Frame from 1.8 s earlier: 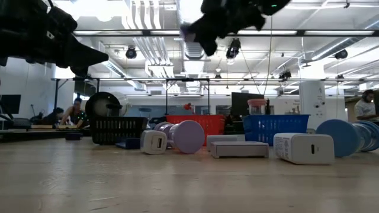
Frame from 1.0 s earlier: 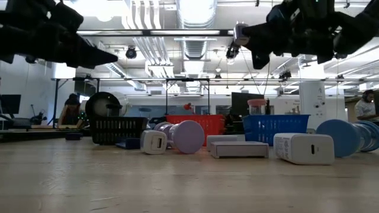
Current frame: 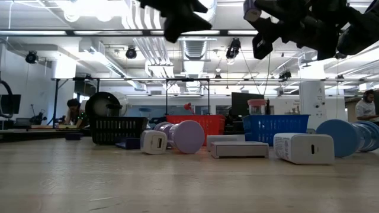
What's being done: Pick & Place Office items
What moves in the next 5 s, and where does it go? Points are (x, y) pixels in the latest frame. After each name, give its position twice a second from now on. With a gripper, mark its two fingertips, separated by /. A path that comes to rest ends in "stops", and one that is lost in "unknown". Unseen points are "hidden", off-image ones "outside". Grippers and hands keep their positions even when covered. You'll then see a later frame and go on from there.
small white charger: (252, 10) (247, 14) (243, 17) (233, 18) (228, 19) (228, 19) (225, 17) (218, 13) (176, 19) (129, 29) (108, 45)
robot's left gripper: (208, 9)/(212, 26) (228, 3)/(234, 19) (232, 6)/(237, 21) (231, 7)/(236, 22) (226, 19)/(229, 34) (230, 18)/(232, 30) (231, 20)/(232, 29) (223, 16)/(225, 24) (172, 16)/(172, 18) (132, 36)/(131, 32) (114, 54)/(111, 48)
robot's right gripper: (253, 5)/(246, 14) (246, 11)/(241, 19) (244, 13)/(239, 21) (228, 16)/(224, 24) (227, 18)/(223, 26) (227, 19)/(223, 27) (227, 19)/(223, 27) (236, 8)/(226, 25) (262, 15)/(252, 25) (270, 38)/(270, 38) (280, 33)/(280, 33)

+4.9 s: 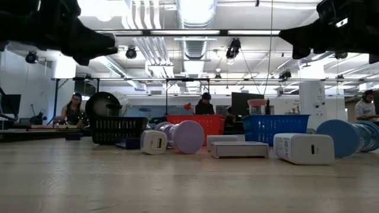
small white charger: (109, 43) (105, 52) (100, 61) (111, 71) (126, 88) hidden hidden hidden hidden hidden hidden
robot's left gripper: (117, 49)/(114, 44) (109, 68)/(106, 62) (108, 70)/(104, 65) (116, 60)/(115, 54) (129, 98)/(130, 97) (129, 129)/(130, 129) (130, 129)/(132, 130) (146, 75)/(145, 71) (134, 41)/(133, 40) (121, 66)/(121, 66) (122, 62)/(122, 62)

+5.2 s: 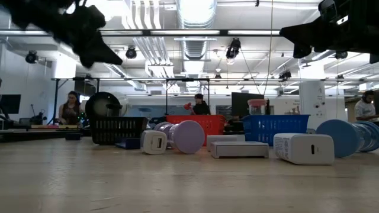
black-capped hourglass with blue sand: (114, 124) (114, 124) (114, 124) (114, 124) (114, 124) (114, 124) (117, 116) (121, 106) (142, 44) (139, 18) (126, 28)
robot's left gripper: (122, 62)/(122, 62) (125, 50)/(123, 51) (129, 76)/(118, 77) (127, 96)/(109, 98) (128, 102)/(110, 104) (124, 111)/(105, 112) (120, 111)/(108, 112) (126, 93)/(114, 95) (135, 37)/(129, 34) (127, 20)/(122, 9) (115, 37)/(109, 27)

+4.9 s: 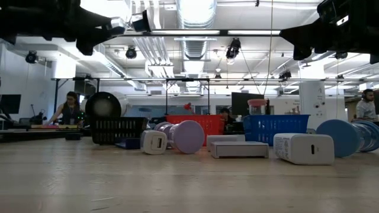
black-capped hourglass with blue sand: (127, 25) (125, 40) (144, 25) (182, 22) (224, 19) (250, 20) (260, 26) stops
robot's left gripper: (116, 33)/(111, 22) (113, 47)/(108, 37) (125, 35)/(120, 22) (171, 29)/(170, 17) (209, 24)/(210, 10) (232, 27)/(235, 13) (242, 33)/(247, 20) (242, 32)/(246, 20) (241, 33)/(246, 20) (213, 15)/outside (147, 20)/(145, 14)
robot's right gripper: (280, 33)/(280, 33) (280, 33)/(280, 34) (274, 37)/(274, 37) (275, 33)/(269, 36) (281, 22)/(269, 26) (279, 21)/(267, 26) (279, 21)/(267, 27) (276, 23)/(268, 28) (273, 22)/(266, 27) (274, 20)/(267, 26) (274, 18)/(267, 26)

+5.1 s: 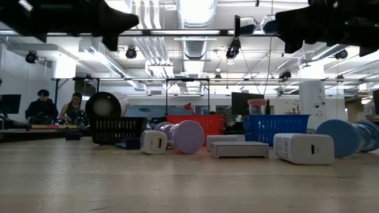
black-capped hourglass with blue sand: (259, 26) (270, 2) (297, 0) (291, 29) (292, 19) (288, 21) (278, 41) (274, 64) (272, 89) (261, 105) (261, 113)
robot's left gripper: (138, 21)/(138, 19) (119, 31)/(119, 31) (119, 28)/(119, 27) (119, 29)/(119, 29) (119, 29)/(119, 29) (119, 29)/(119, 29) (120, 30)/(120, 30) stops
robot's right gripper: (274, 17)/(267, 26) outside/(278, 0) outside/(306, 1) (308, 20)/(297, 32) (308, 23)/(296, 35) (302, 7)/(296, 18) (284, 30)/(281, 38) (273, 42)/(271, 51) (272, 69)/(269, 75) (258, 91)/(256, 94) (257, 104)/(256, 106)

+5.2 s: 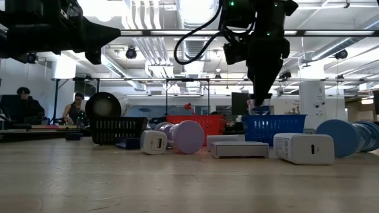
robot's left gripper: (120, 32)/(120, 32) (120, 32)/(120, 32) (120, 33)/(120, 33) (120, 33)/(120, 33) (120, 33)/(120, 33) (122, 38)/(121, 38) (122, 39)/(122, 39) (123, 40)/(122, 40) (125, 37)/(125, 36) (128, 45)/(128, 45) (134, 55)/(134, 55)
robot's right gripper: (258, 107)/(257, 109) (258, 95)/(256, 99) (246, 21)/(242, 31) (274, 18)/(274, 19) (279, 28)/(279, 28) (288, 38)/(288, 38) stops

